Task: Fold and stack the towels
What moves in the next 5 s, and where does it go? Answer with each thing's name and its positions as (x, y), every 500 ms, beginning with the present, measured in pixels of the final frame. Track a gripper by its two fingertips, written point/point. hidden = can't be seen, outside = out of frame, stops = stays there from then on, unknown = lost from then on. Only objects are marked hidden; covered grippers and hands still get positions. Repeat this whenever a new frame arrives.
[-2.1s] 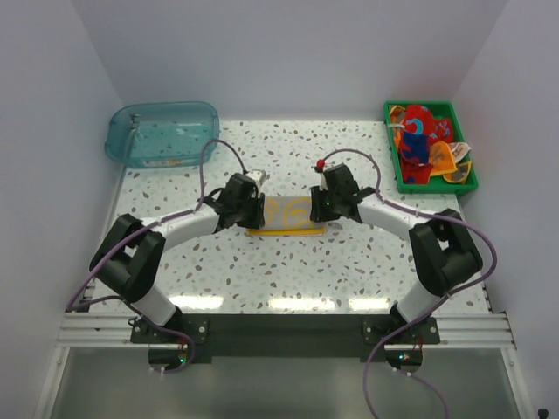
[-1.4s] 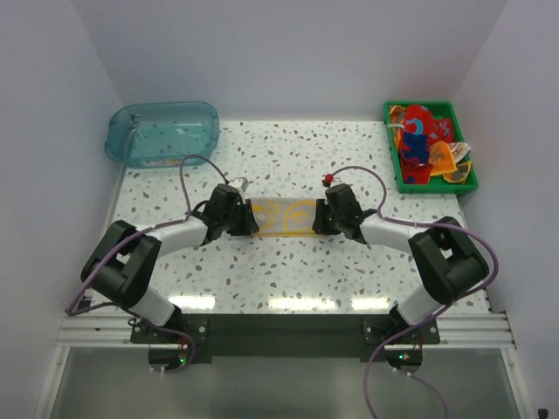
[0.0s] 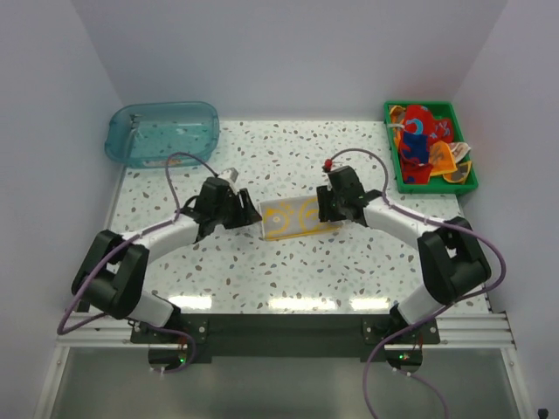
grey and yellow towel: (300, 217) (300, 216) (300, 216) (299, 216) (299, 216) (298, 216) (298, 216) (296, 214) (277, 201) (246, 170) (211, 134)
robot's left gripper: (247, 220)/(260, 218) (203, 221)/(222, 210) (203, 223)/(222, 212) (207, 224)/(226, 214) (238, 227)/(256, 217) (245, 225)/(261, 213) (254, 227)/(269, 214) (263, 223)/(268, 218) (255, 206)/(255, 206) (217, 145)/(218, 144) (179, 118)/(180, 118)
robot's right gripper: (319, 216)/(331, 214) (264, 233)/(275, 224) (260, 240)/(270, 232) (267, 230)/(267, 230) (269, 231)/(269, 231) (267, 228)/(267, 228) (264, 227)/(264, 227) (264, 227)/(264, 227) (260, 233)/(279, 223) (288, 224)/(314, 212) (299, 225)/(325, 212)

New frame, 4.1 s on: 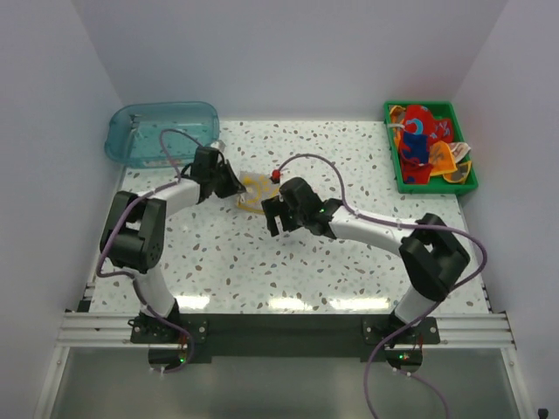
grey and yellow towel: (273, 197) (237, 161) (201, 124) (179, 137) (174, 141) stops
red and blue Happy towel: (420, 142) (420, 142) (420, 142) (420, 142) (420, 142) (420, 142) (420, 142) (420, 142) (420, 142) (383, 163) (326, 206)
robot's left gripper: (244, 190)/(244, 189) (209, 130)/(209, 130) (169, 121)/(170, 121) (151, 134)/(152, 134) (123, 141)/(150, 140) (135, 113)/(165, 105) (215, 201)/(241, 203) (220, 212)/(246, 216) (221, 212)/(246, 217) (222, 209)/(248, 213) (220, 207)/(246, 211)
robot's right gripper: (268, 227)/(291, 217) (293, 226)/(318, 214) (299, 223)/(324, 209) (295, 223)/(320, 209) (300, 213)/(326, 201) (378, 156)/(405, 161) (401, 150)/(414, 155) (400, 153)/(410, 156) (405, 156)/(405, 156) (363, 143)/(363, 143) (283, 221)/(299, 216)

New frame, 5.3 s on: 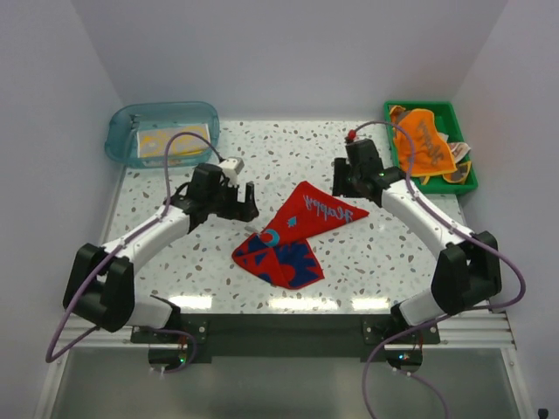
red and blue Happy towel: (295, 235) (295, 235) (295, 235) (295, 235) (295, 235) (301, 202) (309, 152) (314, 123) (314, 168) (304, 191) (294, 198)
robot's left gripper: (233, 208)/(258, 213) (283, 176)/(301, 184) (295, 177)/(310, 185) (301, 182)/(308, 186) (307, 184)/(307, 184) (307, 184)/(307, 184) (294, 128)/(295, 128) (275, 92)/(276, 93) (265, 97)/(266, 98) (266, 103)/(266, 103) (263, 130)/(264, 130)
robot's right gripper: (333, 191)/(347, 191) (362, 209)/(373, 211) (361, 208)/(372, 212) (361, 209)/(372, 212) (358, 211)/(368, 214) (362, 210)/(363, 210) (366, 138)/(366, 138) (386, 98)/(386, 98) (395, 107)/(395, 107) (351, 107)/(351, 107) (335, 131)/(335, 131)

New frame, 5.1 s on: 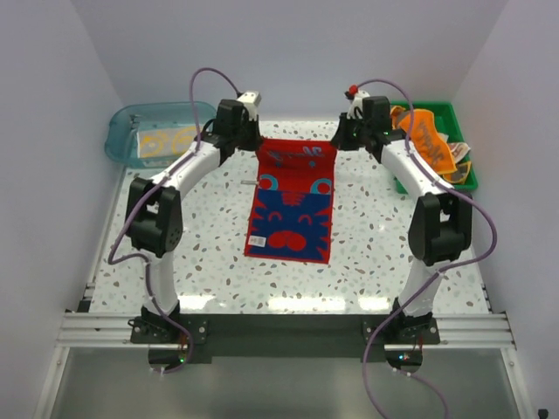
red and blue Happy towel: (292, 200) (290, 215) (290, 221) (290, 218) (292, 208) (292, 198) (292, 199) (292, 205) (291, 218) (291, 221) (291, 222)
robot's left gripper: (261, 141)/(261, 141) (255, 185)/(256, 185) (252, 189)/(253, 189) (255, 212)/(255, 212) (259, 166)/(260, 166) (261, 139)/(261, 139) (263, 126)/(264, 126) (260, 165)/(261, 166) (256, 183)/(256, 183) (254, 191)/(255, 192) (255, 216)/(255, 216)
robot's right gripper: (333, 142)/(333, 142) (331, 190)/(331, 190) (330, 198)/(330, 198) (332, 211)/(332, 211) (335, 161)/(335, 161) (335, 139)/(335, 139) (338, 115)/(338, 115) (336, 162)/(336, 162) (333, 178)/(333, 178) (334, 191)/(334, 191) (332, 210)/(332, 210)

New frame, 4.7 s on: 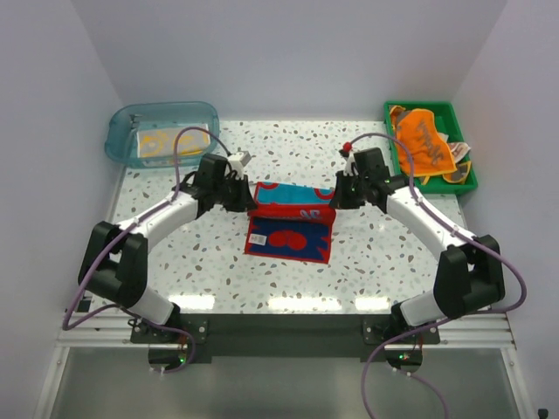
robot's left gripper: (254, 207)/(255, 207) (254, 218)/(254, 218) (238, 237)/(248, 237) (236, 236)/(257, 235) (251, 246)/(261, 245) (256, 249)/(264, 249) (257, 251)/(260, 251) (259, 251)/(259, 251) (253, 251)/(264, 251) stops
robot's right gripper: (333, 205)/(333, 205) (331, 212)/(331, 212) (332, 239)/(338, 240) (333, 248)/(345, 247) (332, 242)/(346, 243) (331, 245)/(345, 247) (330, 244)/(343, 247) (331, 248)/(342, 252) stops

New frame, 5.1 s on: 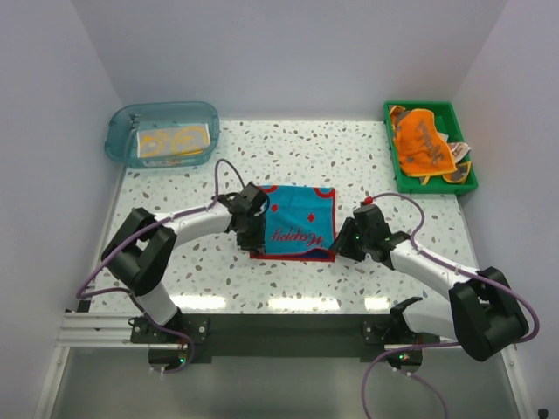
robot's left gripper: (259, 252)/(265, 252) (262, 252)/(262, 252) (256, 236)/(256, 236) (248, 246)/(248, 246) (238, 245)/(253, 245) (251, 231)/(261, 232) (249, 258)/(260, 259) (254, 190)/(264, 189) (258, 197)/(265, 197) (248, 174)/(267, 182) (250, 179)/(262, 192)
robot's right gripper: (330, 248)/(339, 252) (333, 250)/(335, 251) (334, 245)/(334, 245) (329, 255)/(330, 256) (327, 246)/(337, 247) (318, 251)/(324, 251) (322, 259)/(328, 259) (318, 197)/(321, 197) (322, 197)/(325, 197) (329, 184)/(337, 181) (328, 190)/(333, 186)

